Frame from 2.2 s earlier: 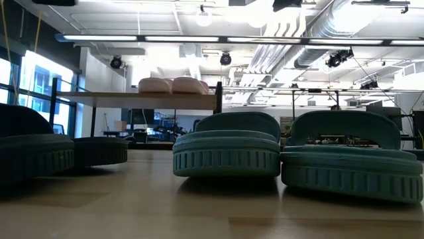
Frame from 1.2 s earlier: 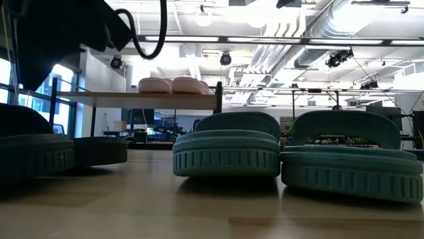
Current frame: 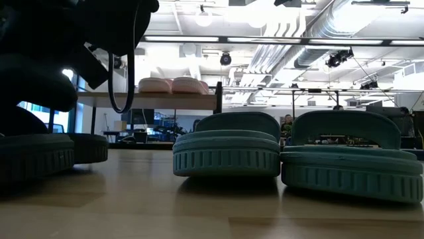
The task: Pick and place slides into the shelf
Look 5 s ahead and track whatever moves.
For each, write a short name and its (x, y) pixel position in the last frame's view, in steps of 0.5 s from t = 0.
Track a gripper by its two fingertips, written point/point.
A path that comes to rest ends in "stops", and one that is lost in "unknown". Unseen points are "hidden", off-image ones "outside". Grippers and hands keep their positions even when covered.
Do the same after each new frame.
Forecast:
black slide sandal: (49, 139) (78, 98) (149, 32) (191, 5) (170, 21) (138, 65) (107, 109) (95, 129) (96, 134) (97, 139) (97, 140)
robot's left gripper: outside (49, 101)/(49, 101) outside outside outside (97, 71)/(97, 71) (105, 105)/(105, 105) (104, 116)/(104, 116) (111, 123)/(111, 123) (105, 123)/(105, 124) (107, 123)/(106, 126)
robot's right gripper: (278, 2)/(275, 5) (278, 2)/(275, 5) (278, 2)/(275, 5) (278, 3)/(275, 6) (277, 8)/(275, 11) (274, 11)/(273, 13) stops

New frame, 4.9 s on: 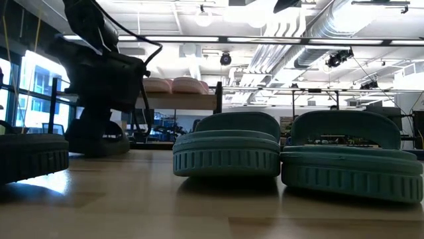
black slide sandal: (97, 139) (99, 141) (99, 137) (100, 135) (103, 137) (107, 141) stops
robot's left gripper: (106, 123)/(106, 125) (108, 117)/(105, 125) (111, 109)/(107, 120) (108, 104)/(104, 116) (118, 110)/(113, 122) (117, 110)/(112, 120) (104, 108)/(100, 110) outside outside outside outside
robot's right gripper: (274, 11)/(273, 14) (274, 11)/(273, 14) (274, 11)/(273, 14) (274, 10)/(273, 13) (276, 11)/(275, 14) (277, 12)/(276, 15) (277, 12)/(276, 15) (277, 10)/(276, 13) (277, 0)/(275, 4) outside/(274, 2) outside/(271, 0)

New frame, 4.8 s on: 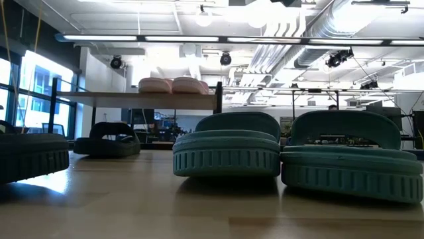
black slide sandal: (30, 157) (30, 157) (28, 157) (24, 156) (20, 155) (20, 155) hidden hidden (28, 123) (128, 49) hidden

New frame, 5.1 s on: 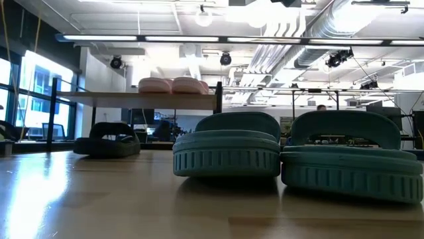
black slide sandal: (107, 141) (107, 141) (107, 141) (107, 141) (107, 141) (107, 141) (107, 141) (111, 142) (112, 142) (114, 142) (117, 142)
black slide sandal: hidden hidden (47, 62) (28, 106) (33, 112) (41, 115) (42, 124) (53, 129) (58, 128) (60, 128) (62, 127)
robot's left gripper: outside outside (51, 60)/(51, 60) (18, 98)/(18, 98) (38, 99)/(38, 99) (58, 110)/(58, 110) (58, 116)/(58, 116) (64, 121)/(64, 121) (67, 123)/(67, 123) (76, 122)/(76, 122) (79, 120)/(79, 120)
robot's right gripper: outside/(272, 1) outside/(272, 2) (273, 3)/(271, 7) (271, 4)/(269, 8) (270, 4)/(269, 8) (270, 4)/(268, 8) (270, 4)/(268, 7) (270, 4)/(268, 7) (270, 4)/(268, 8) (270, 4)/(268, 8) (268, 7)/(266, 11)

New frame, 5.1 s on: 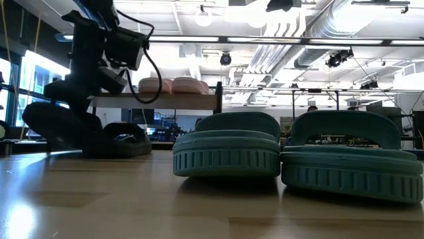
black slide sandal: (62, 127) (58, 140) stops
robot's left gripper: (77, 119)/(76, 120) (76, 116)/(70, 121) (71, 94)/(67, 96) (112, 35)/(113, 30) (71, 12)/(71, 10) (18, 79)/(18, 79) outside (34, 168)/(34, 168) (59, 162)/(59, 162) (66, 154)/(66, 154) (71, 152)/(71, 152)
robot's right gripper: (267, 8)/(266, 12) (268, 8)/(266, 12) (268, 8)/(266, 12) (271, 9)/(269, 13) outside/(274, 2) outside (286, 16)/(286, 16) stops

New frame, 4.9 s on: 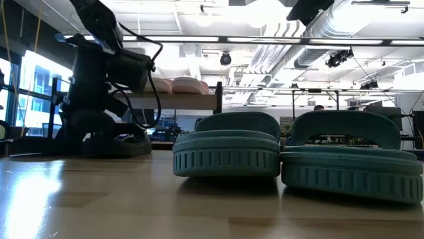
black slide sandal: (60, 140) (60, 140) (60, 140) (60, 140) (60, 140) (69, 140) (76, 140) stops
robot's left gripper: (71, 152)/(71, 152) (39, 130)/(39, 130) (29, 129)/(29, 129) (7, 146)/(7, 146) (4, 155)/(4, 155) (31, 152)/(31, 152) (44, 152)/(44, 152) (53, 144)/(53, 144) (88, 93)/(88, 93) (130, 121)/(130, 121) (118, 156)/(118, 156)

